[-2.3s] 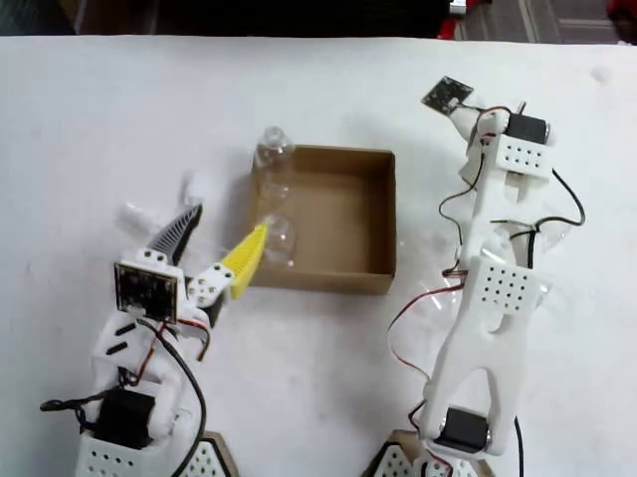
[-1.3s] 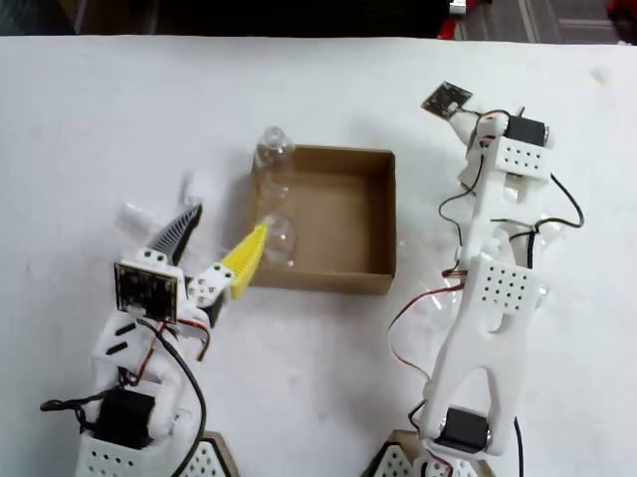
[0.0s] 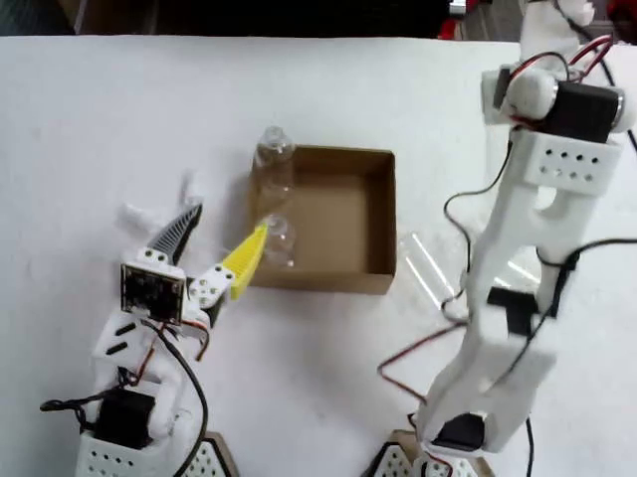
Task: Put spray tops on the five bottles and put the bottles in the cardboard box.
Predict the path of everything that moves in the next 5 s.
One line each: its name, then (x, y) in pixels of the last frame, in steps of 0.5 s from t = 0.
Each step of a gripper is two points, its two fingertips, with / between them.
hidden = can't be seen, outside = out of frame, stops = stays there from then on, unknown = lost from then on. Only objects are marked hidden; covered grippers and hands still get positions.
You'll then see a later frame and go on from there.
clear plastic bottle: (508, 144) (423, 182) (353, 175) (329, 163) (323, 163) (322, 162) (325, 163) (328, 164) stops
right gripper: (497, 103)/(518, 97) (408, 125)/(431, 120) (332, 118)/(356, 113) (309, 121)/(329, 114) (304, 126)/(323, 119) (302, 126)/(323, 118) (305, 124)/(329, 115) (319, 114)/(344, 105) (351, 99)/(379, 94) (353, 131)/(378, 125) (354, 162)/(377, 156)

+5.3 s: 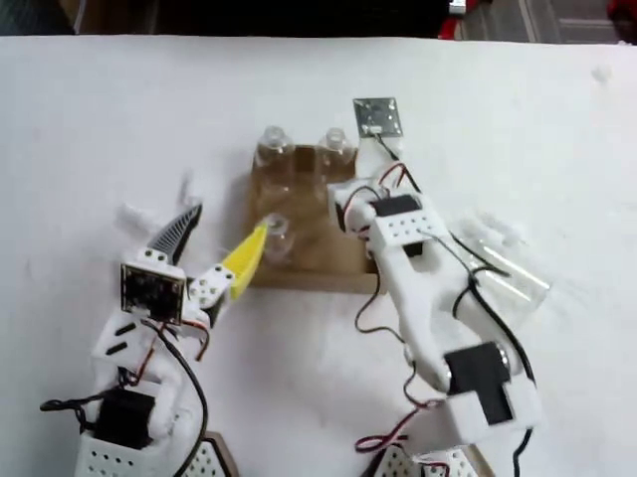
right gripper: (354, 181)/(376, 175) (350, 175)/(369, 170) (332, 176)/(351, 170) (357, 171)/(376, 167) (375, 165)/(395, 161) (376, 164)/(396, 160) (386, 163)/(406, 159) (403, 165)/(425, 162) (431, 173)/(456, 169) (443, 215)/(473, 201) (472, 242)/(504, 225)

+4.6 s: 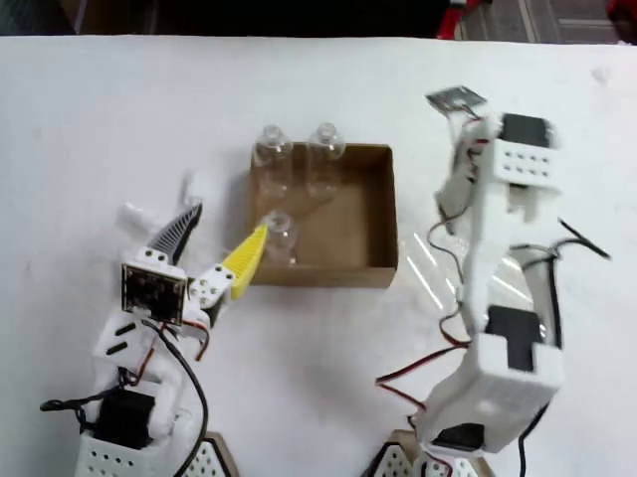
clear plastic bottle: (505, 271) (505, 271) (505, 271) (505, 271) (503, 267) (495, 243) (428, 192) (375, 154) (367, 154) (367, 158) (370, 159)
right gripper: (444, 225)/(476, 209) (479, 246)/(511, 230) (453, 245)/(483, 228) (455, 257)/(480, 235) (459, 251)/(475, 236) (455, 205)/(474, 194) (396, 139)/(419, 134) (356, 95)/(379, 93) (352, 102)/(374, 100) (354, 109)/(375, 108) (359, 109)/(380, 108)

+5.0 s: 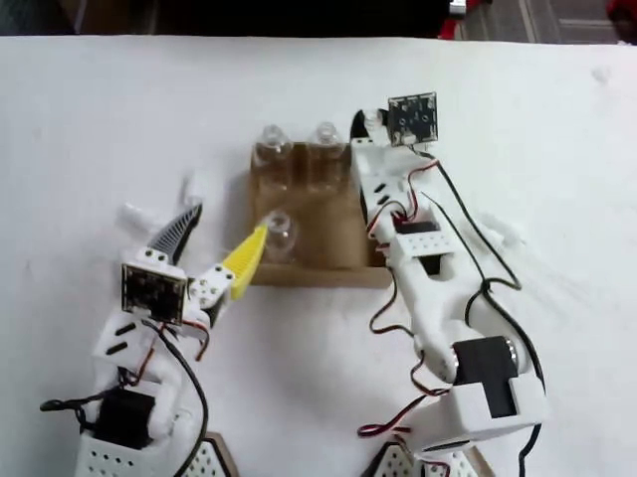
clear plastic bottle: (370, 159) (368, 161) (368, 166) (368, 170) stops
clear plastic bottle: (431, 277) (431, 277) (431, 277) (431, 277) (431, 277) (431, 277) (431, 278) (429, 279) (455, 257) (482, 236) (431, 218)
left gripper: (201, 204)/(267, 225) (201, 204)/(267, 225) (201, 204)/(267, 225) (201, 204)/(267, 225) (201, 204)/(267, 225) (201, 204)/(267, 225) (201, 204)/(266, 225) (199, 203)/(265, 225) (199, 203)/(265, 225) (199, 203)/(265, 225) (188, 215)/(274, 242)
right gripper: (359, 109)/(380, 108) (357, 113)/(379, 112) (375, 107)/(404, 106) (392, 101)/(430, 100) (417, 126)/(460, 122) (457, 260)/(495, 243) (444, 321)/(472, 303) (442, 322)/(460, 310) (471, 302)/(489, 290) (500, 282)/(518, 270) (456, 267)/(474, 254)

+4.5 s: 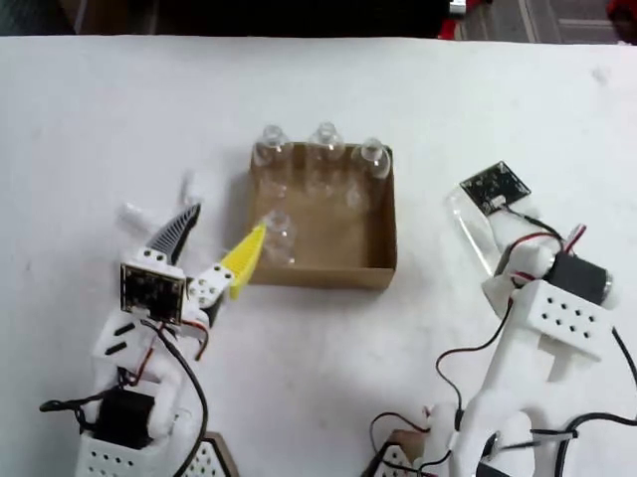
clear plastic bottle: (482, 236) (431, 218) (345, 227) (293, 249) (294, 270) (302, 296) (295, 325) (295, 326) (294, 326) (288, 320) (284, 306)
left gripper: (199, 203)/(265, 225) (188, 215)/(274, 242) (193, 221)/(287, 253) (203, 219)/(290, 262) (206, 216)/(284, 262) (204, 214)/(280, 255) (175, 218)/(259, 240) (87, 246)/(137, 244) (0, 273)/(15, 247) (0, 275)/(11, 251) (0, 268)/(17, 246)
right gripper: (500, 282)/(518, 270) (456, 267)/(474, 254) (382, 268)/(397, 250) (340, 279)/(352, 259) (340, 291)/(358, 260) (346, 300)/(375, 253) (348, 302)/(379, 251) (296, 322)/(312, 280) (244, 342)/(245, 309) (237, 327)/(241, 305) (234, 308)/(242, 287)

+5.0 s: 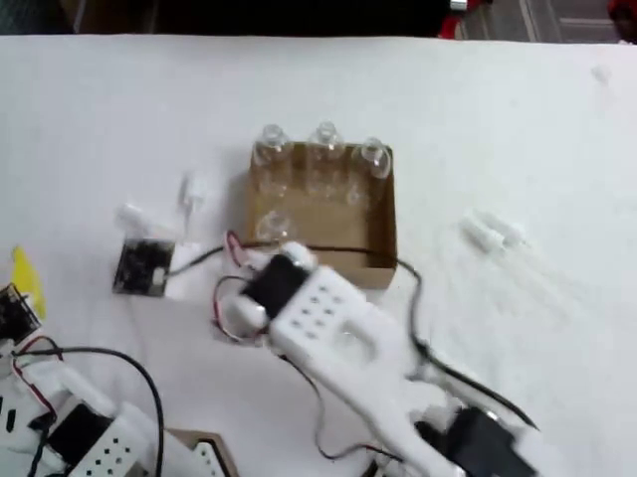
clear plastic bottle: (284, 306) (323, 256) (359, 219) (373, 229) (370, 236) stops
left gripper: (0, 268)/(17, 246) (61, 248)/(116, 236) (110, 232)/(196, 228) (114, 235)/(198, 232) (114, 236)/(199, 233) (114, 236)/(199, 233) (114, 236)/(199, 233) (114, 236)/(199, 233) (115, 237)/(200, 235) (115, 240)/(200, 237) (108, 240)/(195, 236)
right gripper: (234, 308)/(242, 287) (281, 229)/(295, 217) (325, 169)/(345, 163) (353, 184)/(372, 180) (353, 197)/(372, 195) (352, 203)/(372, 200) (352, 207)/(375, 202) (381, 202)/(417, 198) (446, 202)/(503, 207) (484, 244)/(538, 265) (486, 250)/(538, 266)

